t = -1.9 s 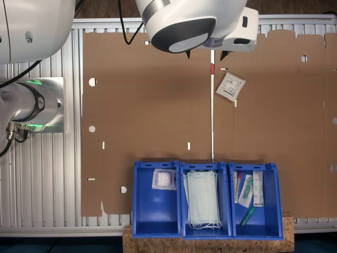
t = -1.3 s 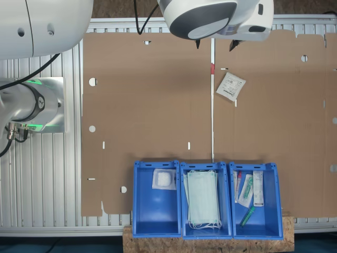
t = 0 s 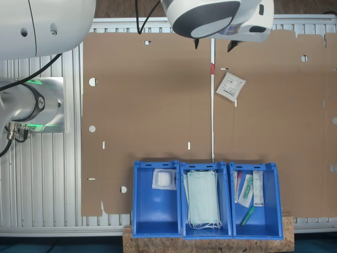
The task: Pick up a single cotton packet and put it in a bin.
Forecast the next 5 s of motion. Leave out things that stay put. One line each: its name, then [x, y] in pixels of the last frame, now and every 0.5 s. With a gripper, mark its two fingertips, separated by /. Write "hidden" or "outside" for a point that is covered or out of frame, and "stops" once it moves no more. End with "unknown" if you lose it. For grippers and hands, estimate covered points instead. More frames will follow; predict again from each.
robot gripper: [196, 50]/[227, 52] [198, 50]/[229, 53] [211, 51]/[242, 54] [227, 53]/[256, 57] [234, 55]/[263, 60] [231, 63]/[258, 69] [229, 68]/[255, 73] [228, 69]/[253, 74] [227, 70]/[251, 75] [226, 75]/[250, 79] [226, 80]/[249, 84]

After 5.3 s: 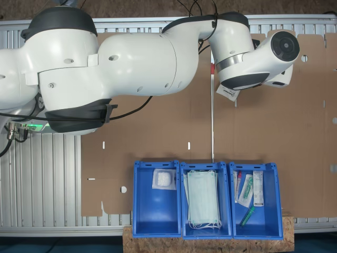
robot gripper: [226, 83]/[249, 87] [221, 86]/[243, 91] [218, 84]/[240, 90] [217, 83]/[239, 88] [217, 83]/[239, 88] [217, 83]/[239, 88] [217, 83]/[239, 88] [217, 83]/[239, 88] [221, 84]/[236, 87] [225, 85]/[232, 86] [226, 85]/[231, 86]

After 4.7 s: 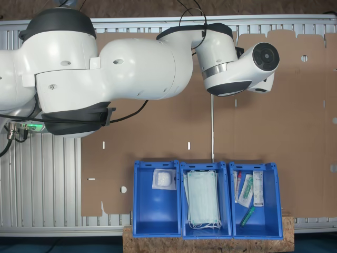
white cotton packet: [230, 83] [230, 83] [230, 83] [231, 80] [217, 95] [206, 111] hidden hidden hidden hidden hidden
robot gripper: [226, 85]/[231, 86] [226, 85]/[231, 86] [227, 84]/[231, 85] [228, 81]/[233, 82] [215, 95]/[220, 97] [203, 111]/[208, 113] [194, 129]/[199, 132] [185, 150]/[190, 152] [174, 171]/[179, 175] [169, 182]/[173, 186] [164, 190]/[168, 194]

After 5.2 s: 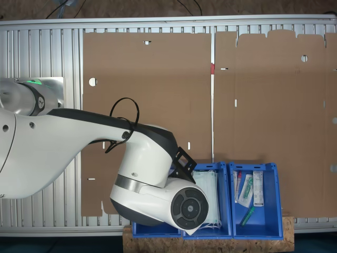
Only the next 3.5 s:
robot gripper: [163, 193]/[166, 198] [161, 193]/[164, 198] [160, 194]/[164, 198] [160, 194]/[163, 198] [157, 191]/[166, 201] [153, 186]/[170, 206] stops

